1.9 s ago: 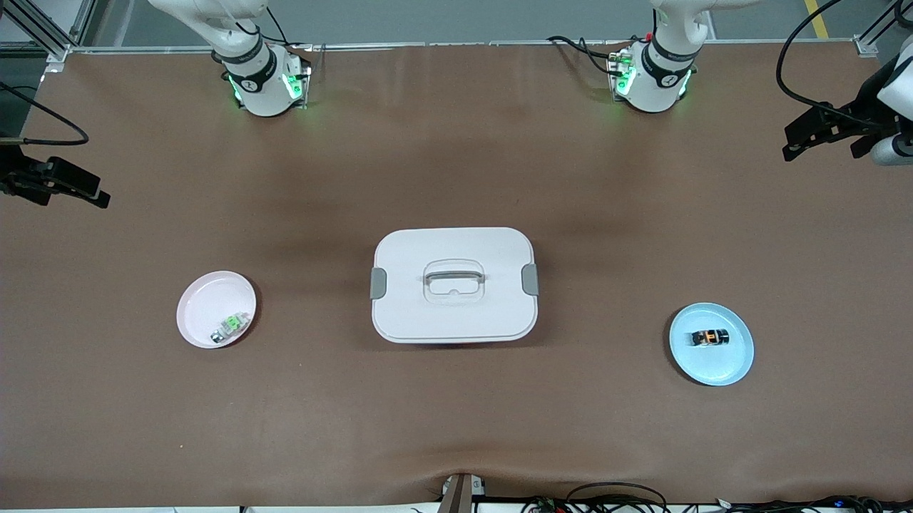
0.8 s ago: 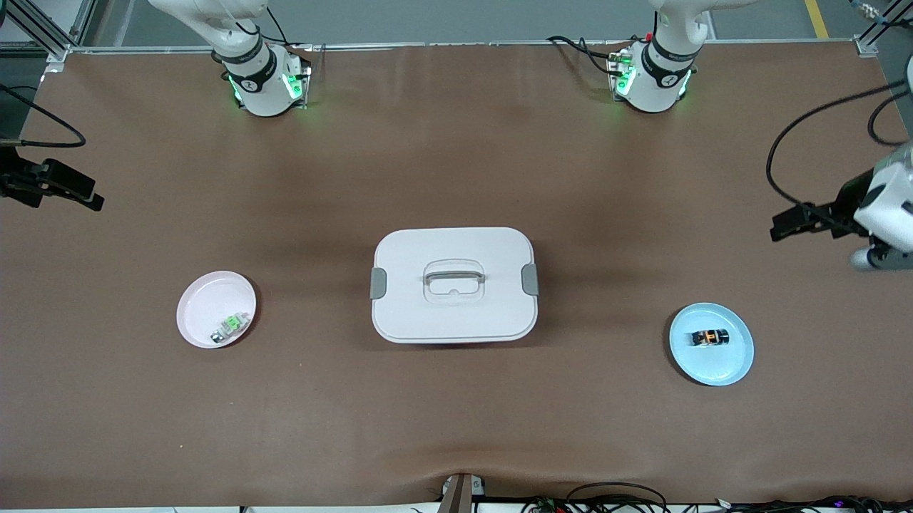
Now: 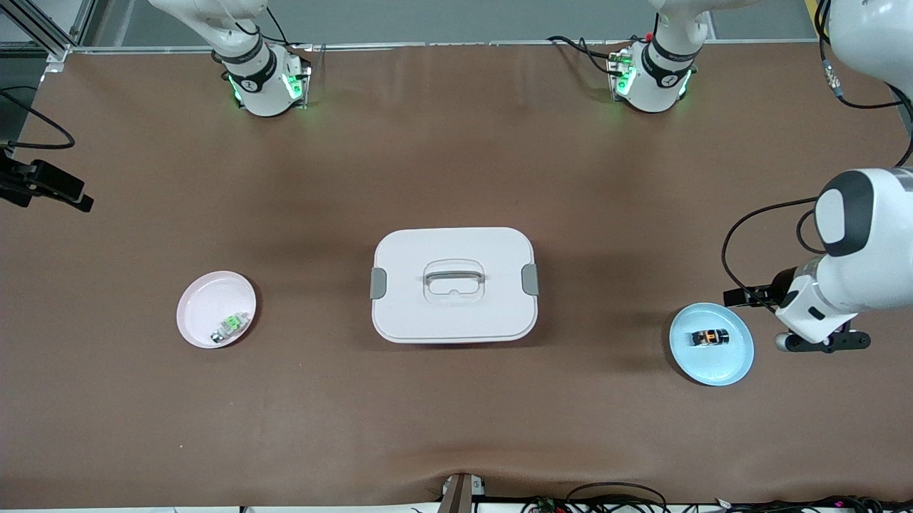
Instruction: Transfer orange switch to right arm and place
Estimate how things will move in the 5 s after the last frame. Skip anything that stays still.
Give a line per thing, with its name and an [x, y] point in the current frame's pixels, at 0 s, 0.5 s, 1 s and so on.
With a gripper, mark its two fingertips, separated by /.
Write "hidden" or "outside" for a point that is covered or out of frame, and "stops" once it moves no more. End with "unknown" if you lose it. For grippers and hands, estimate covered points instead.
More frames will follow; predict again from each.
orange and black switch: [710, 338] [710, 338] [710, 338] [710, 338] [710, 338] [710, 338] [711, 338] [713, 337] [720, 335] [721, 320] [700, 295]
robot's left gripper: [728, 302]/[773, 300] [720, 321]/[764, 323] [706, 333]/[747, 337] [698, 339]/[738, 343] [694, 338]/[732, 342] [692, 337]/[728, 341] [692, 336]/[726, 338] [697, 335]/[726, 337] [704, 340]/[733, 341] [711, 324]/[744, 323] [680, 298]/[712, 293]

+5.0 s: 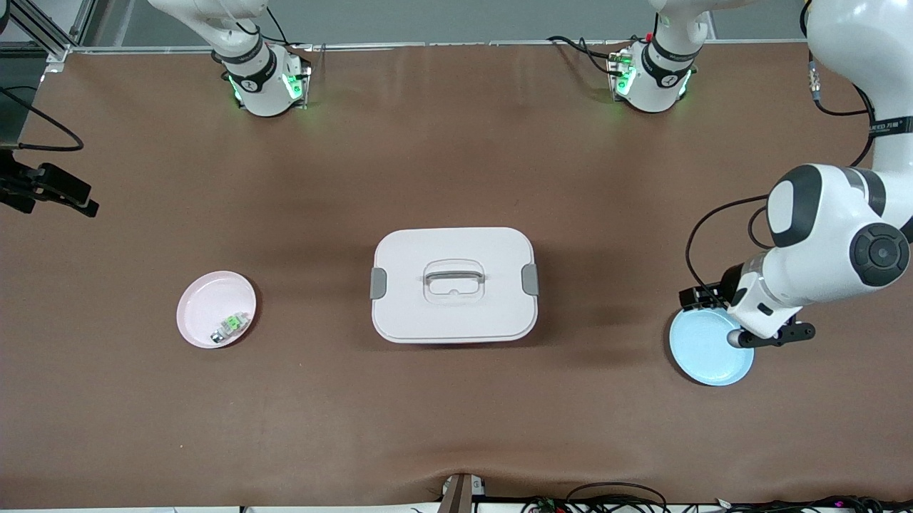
orange and black switch: [702, 298] [673, 256] [628, 230] [571, 204] [529, 198] [486, 193] [465, 198] [458, 208] [455, 209] [449, 203] [446, 200]
robot's left gripper: [683, 300]/[714, 296] [654, 258]/[685, 251] [611, 232]/[640, 222] [553, 203]/[580, 187] [496, 187]/[521, 165] [462, 194]/[483, 167] [450, 206]/[469, 177] [443, 217]/[462, 188] [443, 219]/[461, 190] [434, 213]/[454, 184] [431, 210]/[451, 182]
robot's right gripper: [34, 208]/[93, 211] [33, 207]/[92, 211] [22, 205]/[80, 210] [39, 201]/[94, 205] [95, 194]/[133, 202] [173, 163]/[197, 169] [245, 141]/[262, 148] [327, 128]/[349, 128] [378, 145]/[408, 142] [388, 165]/[423, 161] [407, 173]/[441, 168]

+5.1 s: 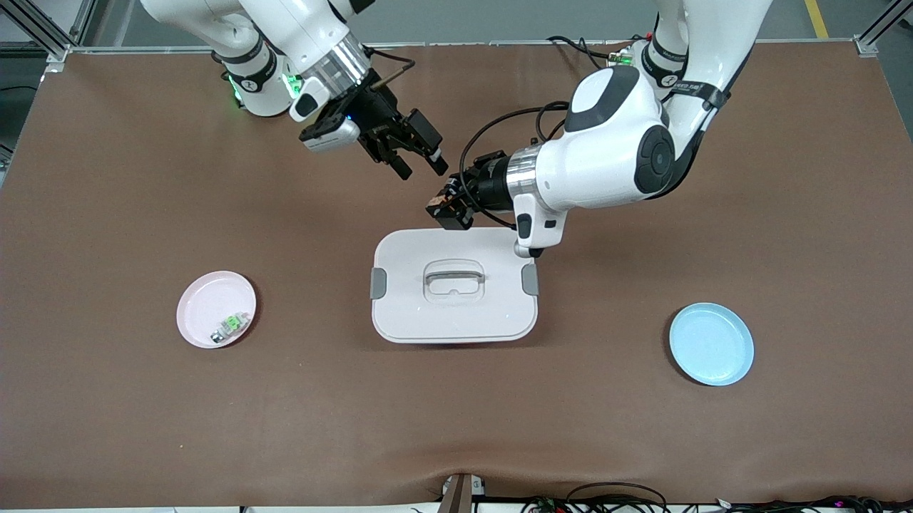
orange and black switch: [445, 200] [443, 197] [442, 197] [442, 196] [441, 195] [442, 196] [437, 201] [394, 216] [352, 232] [297, 242] [239, 250]
robot's left gripper: [431, 210]/[451, 181] [428, 207]/[448, 179] [428, 207]/[448, 179] [428, 207]/[448, 179] [426, 207]/[446, 179] [426, 210]/[450, 177] [441, 217]/[470, 181] [505, 226]/[537, 193] [581, 251]/[617, 221] [667, 272]/[709, 245] [730, 271]/[780, 254]
robot's right gripper: [410, 176]/[443, 172] [417, 189]/[451, 187] [421, 195]/[455, 192] [427, 200]/[458, 198] [442, 201]/[457, 201] [445, 202]/[460, 202] [436, 205]/[455, 202] [399, 221]/[420, 212] [347, 237]/[364, 225] [297, 255]/[312, 240] [229, 263]/[241, 246]

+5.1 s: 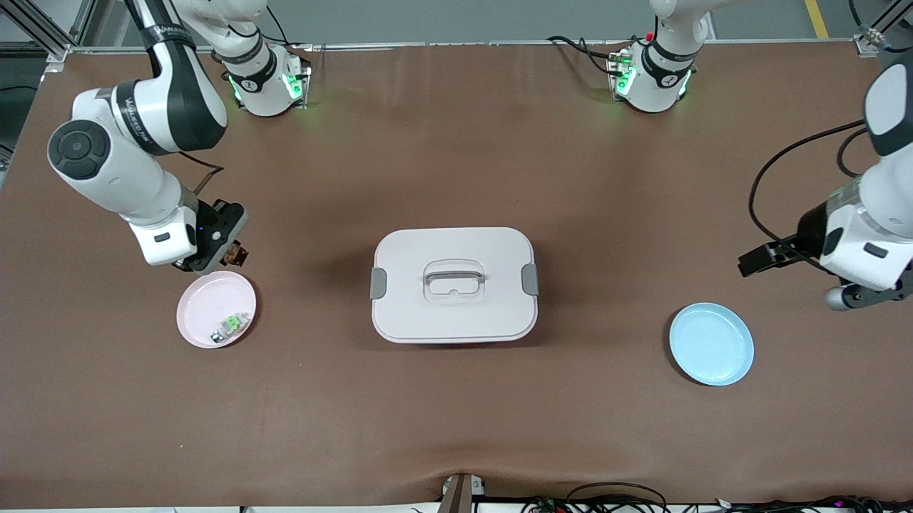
orange and black switch: [227, 252] [213, 257] [207, 262] [210, 275] [209, 282] [208, 290] [211, 296] stops
robot's left gripper: [745, 270]/[797, 256] [769, 252]/[825, 239] [776, 233]/[837, 224] [763, 205]/[825, 198] [770, 188]/[832, 184] [758, 186]/[819, 186] [761, 185]/[823, 187] [767, 185]/[829, 187] [774, 183]/[836, 184] stops
robot's right gripper: [222, 262]/[234, 244] [208, 267]/[218, 251] [202, 272]/[211, 256] [207, 285]/[214, 270] [205, 292]/[212, 276] [203, 302]/[209, 286] [208, 306]/[215, 290] [209, 307]/[215, 292] [207, 310]/[214, 292] [199, 317]/[214, 283] [173, 316]/[191, 279]

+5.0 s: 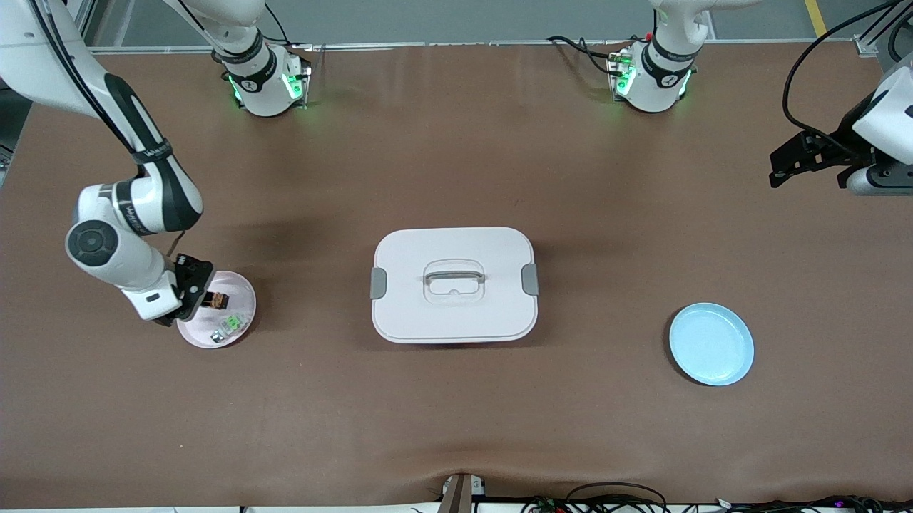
robot's right gripper: [177, 316]/[195, 280] [125, 296]/[152, 258] [78, 284]/[119, 254] [69, 280]/[116, 258] [62, 274]/[114, 273] [17, 277]/[74, 280] [17, 251]/[74, 253] [12, 228]/[68, 226] outside/[56, 195] [26, 194]/[93, 191] [24, 190]/[89, 189]

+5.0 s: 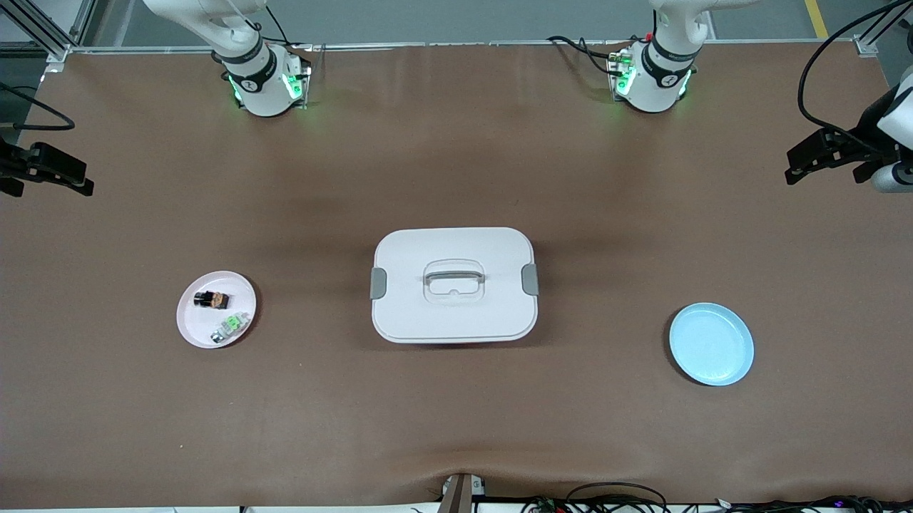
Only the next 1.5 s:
robot's right gripper: [24, 190]/[89, 189] [30, 178]/[90, 177] [35, 176]/[93, 175] [37, 175]/[94, 175]

